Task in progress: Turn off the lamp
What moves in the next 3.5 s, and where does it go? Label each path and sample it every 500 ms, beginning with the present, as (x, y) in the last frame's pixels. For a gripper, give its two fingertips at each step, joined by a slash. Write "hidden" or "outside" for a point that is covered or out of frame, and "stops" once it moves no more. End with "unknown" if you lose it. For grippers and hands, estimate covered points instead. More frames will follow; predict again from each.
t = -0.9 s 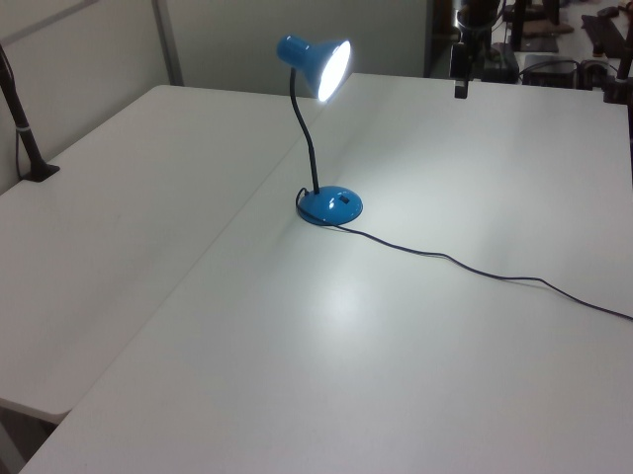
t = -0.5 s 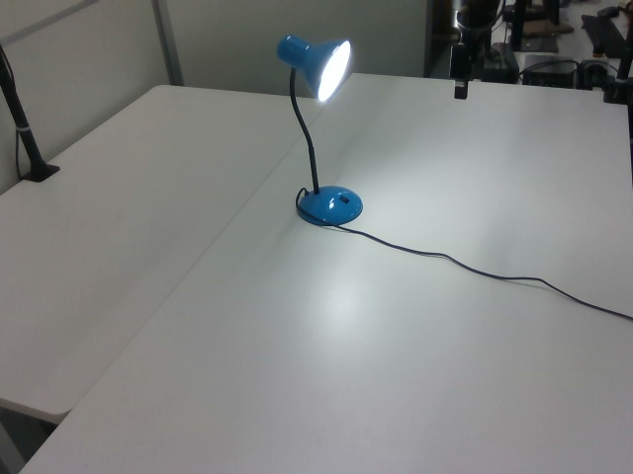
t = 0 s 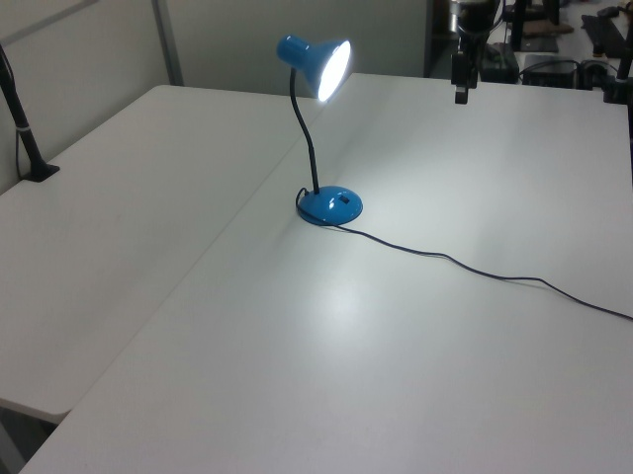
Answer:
robot gripper: (461, 103)/(461, 101) (408, 144)/(409, 141) (369, 172)/(371, 169) (351, 193)/(352, 190) (345, 202)/(346, 199) (350, 201)/(351, 198) (386, 186)/(387, 183) (475, 113)/(476, 110)

